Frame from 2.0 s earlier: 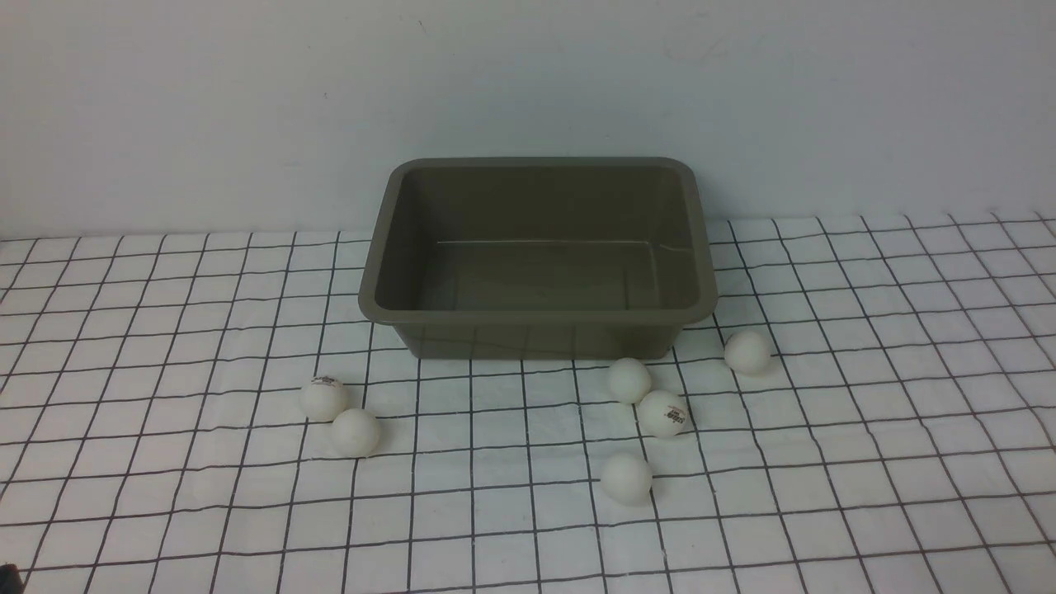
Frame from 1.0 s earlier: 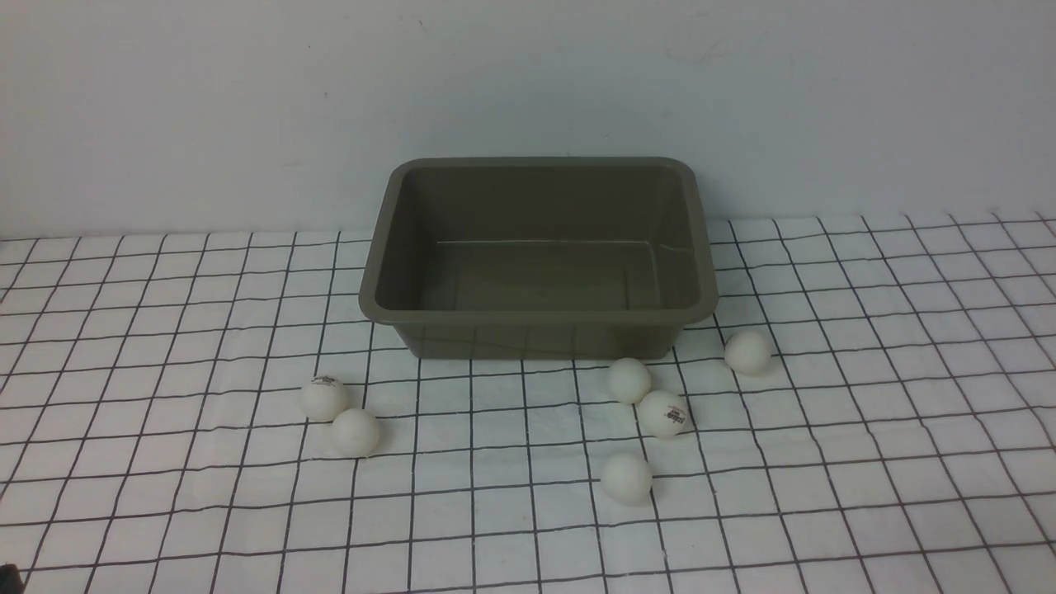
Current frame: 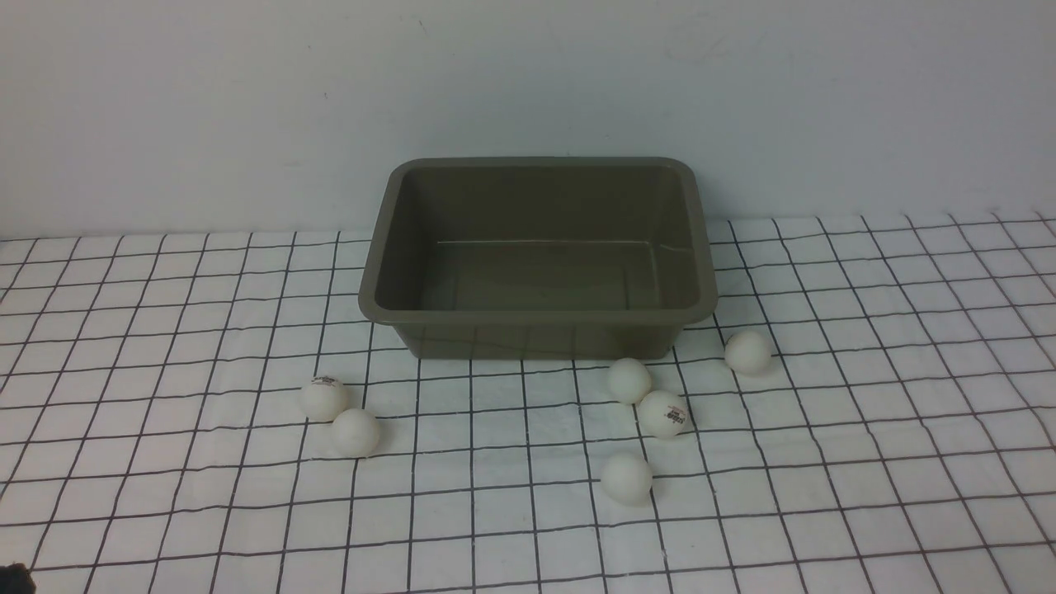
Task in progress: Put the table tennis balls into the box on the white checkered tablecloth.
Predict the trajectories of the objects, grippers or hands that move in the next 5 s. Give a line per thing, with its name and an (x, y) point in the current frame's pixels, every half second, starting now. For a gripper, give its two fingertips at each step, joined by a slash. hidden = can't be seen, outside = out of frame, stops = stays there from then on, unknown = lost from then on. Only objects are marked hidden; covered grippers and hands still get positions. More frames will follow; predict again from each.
robot's left gripper: (13, 585)/(13, 585) (72, 567)/(72, 567) (82, 538)/(82, 538) (18, 488)/(18, 488) (157, 454)/(157, 454) (150, 410)/(150, 410) stops
robot's right gripper: outside outside (1006, 488)/(1007, 488) (988, 386)/(989, 386) (899, 353)/(900, 353) (828, 307)/(832, 305) (728, 326)/(777, 295) (733, 352)/(784, 320) (720, 363)/(769, 333) (722, 370)/(760, 346) (733, 373)/(764, 354)

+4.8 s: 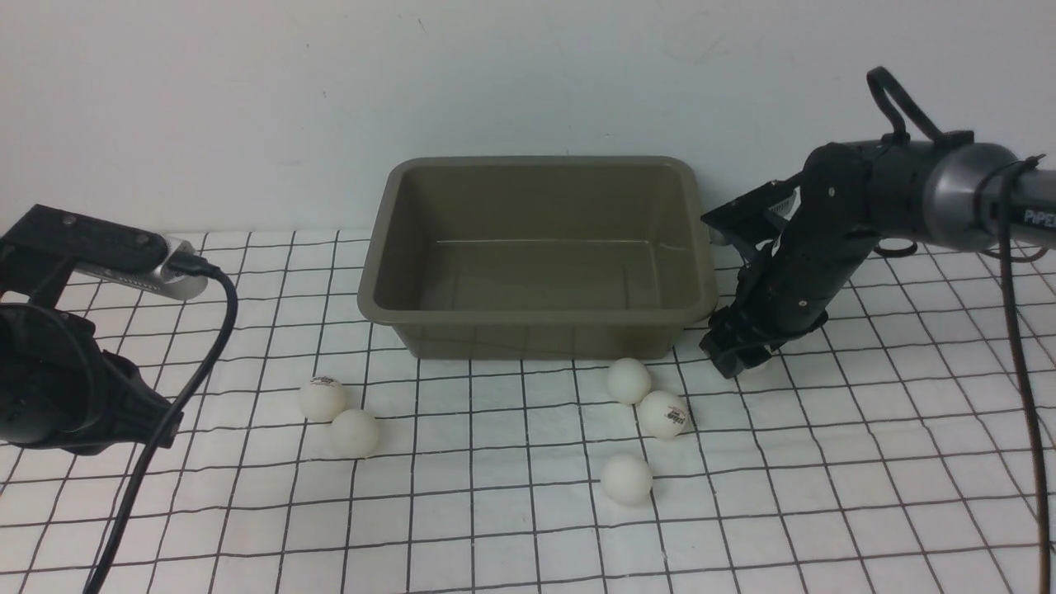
white table tennis ball: hidden hidden (736, 282) (649, 277) (599, 274) (569, 248) (552, 240) (562, 241) (586, 240) (601, 240) (591, 243)
robot's right gripper: (727, 370)/(757, 351) (760, 355)/(792, 334) (738, 276)/(774, 255) (606, 240)/(641, 219) (606, 213)/(656, 184) (667, 329)/(727, 302) (608, 455)/(661, 411) (604, 466)/(656, 423) (595, 477)/(642, 439) (592, 481)/(629, 449) (598, 506)/(631, 476)

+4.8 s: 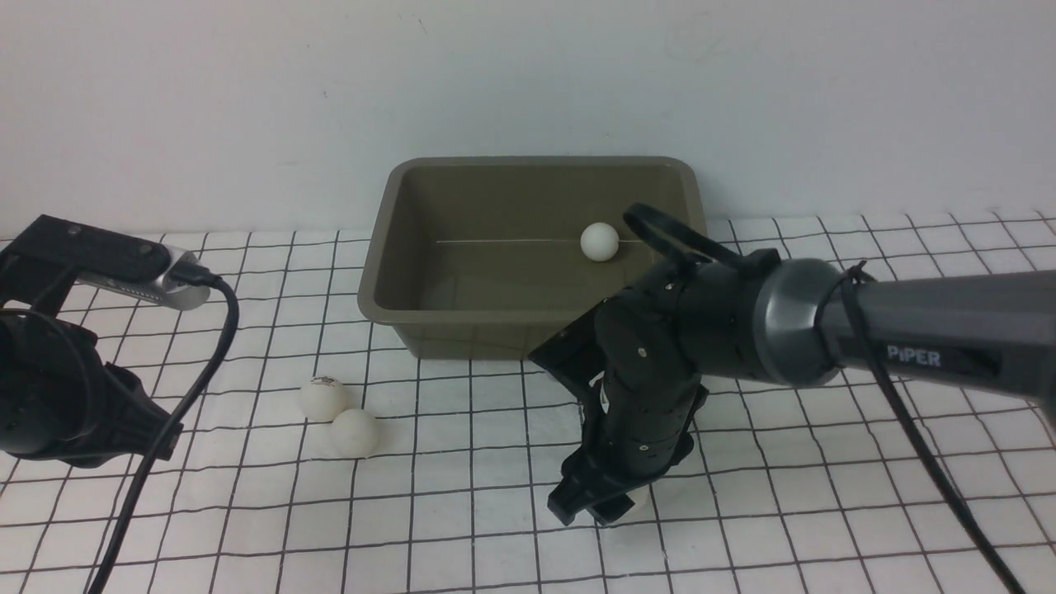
white table tennis ball: (599, 241) (587, 244) hidden (571, 245) (580, 246) (582, 246) (584, 246) (579, 246) stops
white table tennis ball: hidden hidden hidden (604, 269) hidden hidden (564, 322) (570, 322) stops
robot's right gripper: (599, 508)/(634, 475) (580, 491)/(613, 461) (536, 287)/(569, 256) (571, 284)/(615, 255) (581, 225)/(633, 193) (688, 368)/(745, 330) (651, 418)/(704, 386) (642, 410)/(692, 377) (637, 401)/(684, 370) (639, 402)/(685, 372) (642, 428)/(687, 399)

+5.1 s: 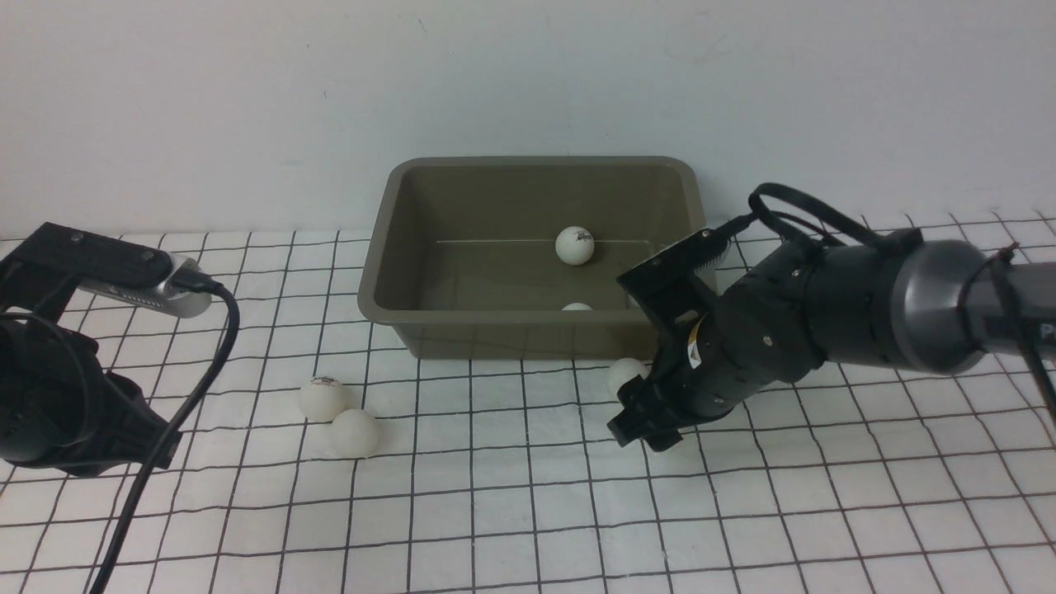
white table tennis ball: (576, 322) (576, 322) (576, 322) (576, 322) (547, 322) (493, 322) hidden hidden hidden hidden hidden
robot's left gripper: (154, 438)/(159, 440) (154, 438)/(159, 440) (154, 438)/(159, 440) (154, 438)/(159, 440) (154, 438)/(159, 439) (154, 438)/(159, 440) (154, 438)/(159, 440) (154, 438)/(159, 440) (157, 438)/(161, 439) (162, 436)/(167, 437) (180, 427)/(184, 428)
robot's right gripper: (641, 432)/(686, 402) (641, 427)/(676, 403) (658, 437)/(695, 413) (627, 296)/(669, 271) (588, 279)/(630, 252) (623, 209)/(676, 178) (731, 306)/(783, 275) (698, 443)/(748, 427) (634, 432)/(681, 418) (630, 434)/(676, 417) (627, 425)/(673, 409)

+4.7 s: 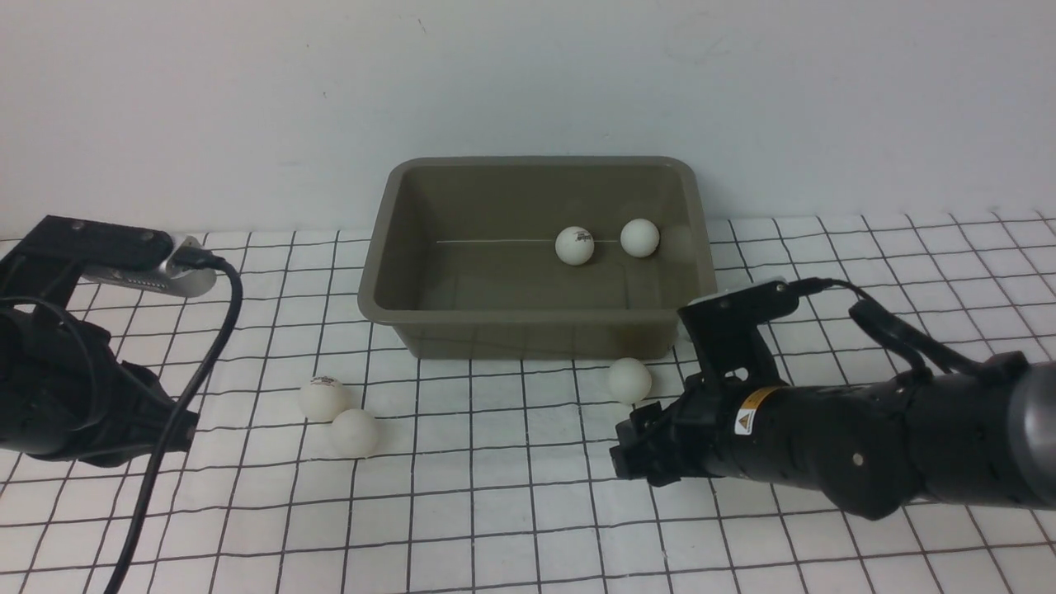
white table tennis ball: (629, 380) (629, 380) (629, 380) (629, 380) hidden hidden hidden hidden hidden hidden (609, 284)
robot's left gripper: (178, 430)/(182, 431) (180, 427)/(184, 428) (180, 426)/(184, 427) (180, 426)/(184, 427) (180, 426)/(184, 427) (180, 426)/(184, 427) (180, 426)/(184, 427) (179, 423)/(184, 424) (179, 420)/(183, 421) (179, 419)/(183, 420) (206, 363)/(237, 372)
robot's right gripper: (631, 434)/(676, 417) (619, 425)/(664, 409) (601, 420)/(645, 406) (631, 403)/(676, 392) (615, 377)/(660, 366) (605, 382)/(649, 372) (606, 382)/(644, 373) (587, 417)/(625, 404) (543, 362)/(585, 342) (602, 201)/(640, 187) (585, 218)/(630, 198)

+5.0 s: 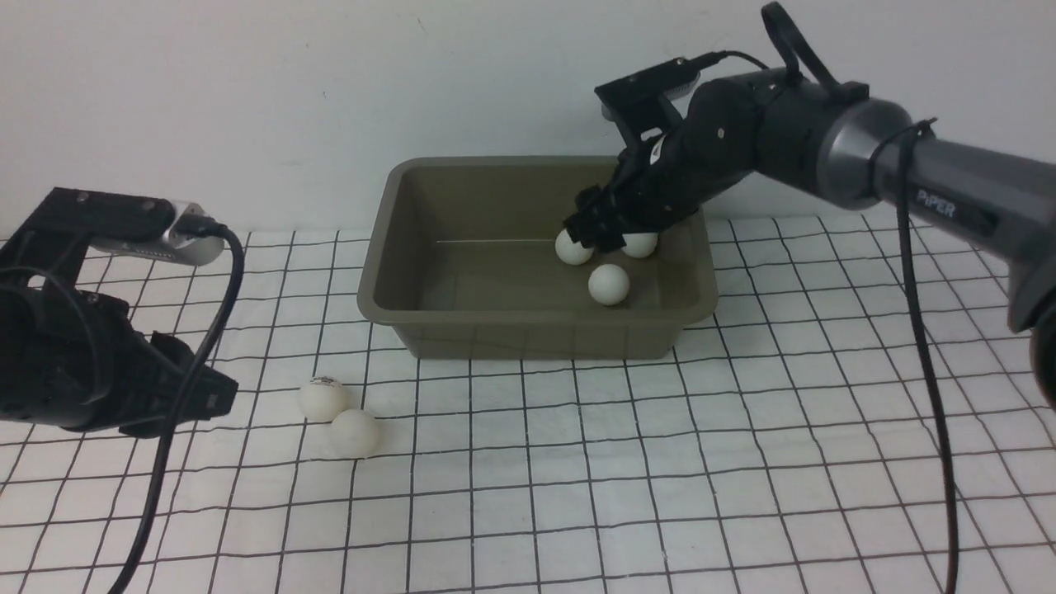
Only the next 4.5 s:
white table tennis ball: (574, 246) (574, 246) (574, 246) (574, 246) (574, 246) (574, 246) (574, 246) (575, 245) (548, 240) (546, 240)
white table tennis ball: (609, 284) (588, 278) (566, 272) (557, 274) (548, 275) (544, 277) (544, 277) (557, 274) (591, 252) (597, 240)
white table tennis ball with logo: (323, 399) (323, 399) (323, 399) hidden hidden hidden hidden (483, 288) (604, 279) (638, 281)
robot's left gripper: (206, 363)/(237, 372) (284, 355)/(321, 361) (299, 358)/(333, 366) (298, 375)/(342, 389) (318, 388)/(353, 398) (295, 298)/(330, 308) (434, 211)/(476, 231) (316, 269)/(367, 299) (322, 388)/(374, 413) (330, 407)/(380, 430)
robot's right gripper: (585, 218)/(630, 198) outside outside outside outside outside outside outside outside outside

